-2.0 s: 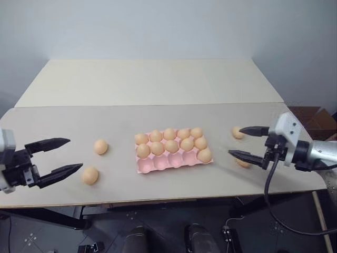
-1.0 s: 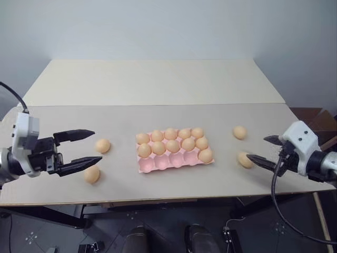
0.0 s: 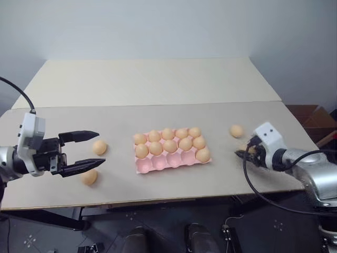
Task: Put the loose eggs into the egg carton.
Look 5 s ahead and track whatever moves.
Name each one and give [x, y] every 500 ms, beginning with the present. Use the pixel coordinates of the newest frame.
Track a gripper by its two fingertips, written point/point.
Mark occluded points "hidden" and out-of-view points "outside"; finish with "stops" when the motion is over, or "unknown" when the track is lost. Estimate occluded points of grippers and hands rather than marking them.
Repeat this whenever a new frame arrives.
tan egg: [246, 150] [196, 151] [189, 155] [190, 157] [189, 157] [187, 156] [188, 156] [189, 157] hidden [189, 156] [188, 156]
tan egg: [236, 131] [239, 132] [239, 132] hidden [237, 131] [235, 130] [236, 127] [199, 140] [177, 156] [175, 159] [173, 158]
left gripper: [100, 134]/[106, 160] [105, 132]/[110, 158] [105, 132]/[110, 158] [99, 135]/[104, 161] [90, 139]/[97, 163] [93, 135]/[100, 159] [94, 137]/[101, 161] [91, 137]/[98, 162] [90, 137]/[97, 162] [82, 140]/[90, 164] [65, 151]/[76, 172]
right gripper: [247, 144]/[234, 152] [198, 144]/[186, 153] [195, 137]/[181, 151] [223, 132]/[208, 150] [256, 143]/[242, 162] [248, 123]/[232, 135] [238, 121]/[227, 129] [201, 133]/[189, 143] [180, 144]/[167, 159] [206, 132]/[192, 151] [252, 141]/[240, 161]

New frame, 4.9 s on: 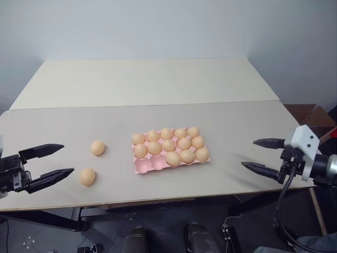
tan egg: [87, 177] [91, 174] [92, 174] [101, 163] [147, 156] [162, 160] stops
tan egg: [97, 148] [101, 147] [102, 146] [103, 145] hidden [103, 146] [103, 146] [104, 145] [109, 146] [122, 151] [135, 155]
left gripper: [64, 146]/[74, 169] [67, 170]/[84, 183] [86, 168]/[101, 174] [97, 157]/[110, 166] [146, 149]/[153, 161] [150, 147]/[157, 169] [84, 142]/[96, 164] [72, 146]/[87, 164] [99, 139]/[116, 147] [121, 144]/[132, 153] [142, 150]/[148, 158]
right gripper: [253, 142]/[241, 162] [250, 136]/[237, 157] [245, 134]/[233, 157] [246, 130]/[233, 153] [243, 128]/[229, 150] [242, 127]/[227, 149] [236, 129]/[223, 151] [235, 133]/[224, 155] [235, 131]/[224, 153] stops

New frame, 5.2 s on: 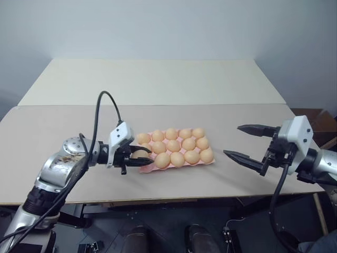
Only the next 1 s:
tan egg: [140, 157] [144, 162] [146, 164]
left gripper: [151, 152]/[154, 161] [109, 148]/[117, 162] [54, 139]/[67, 159]

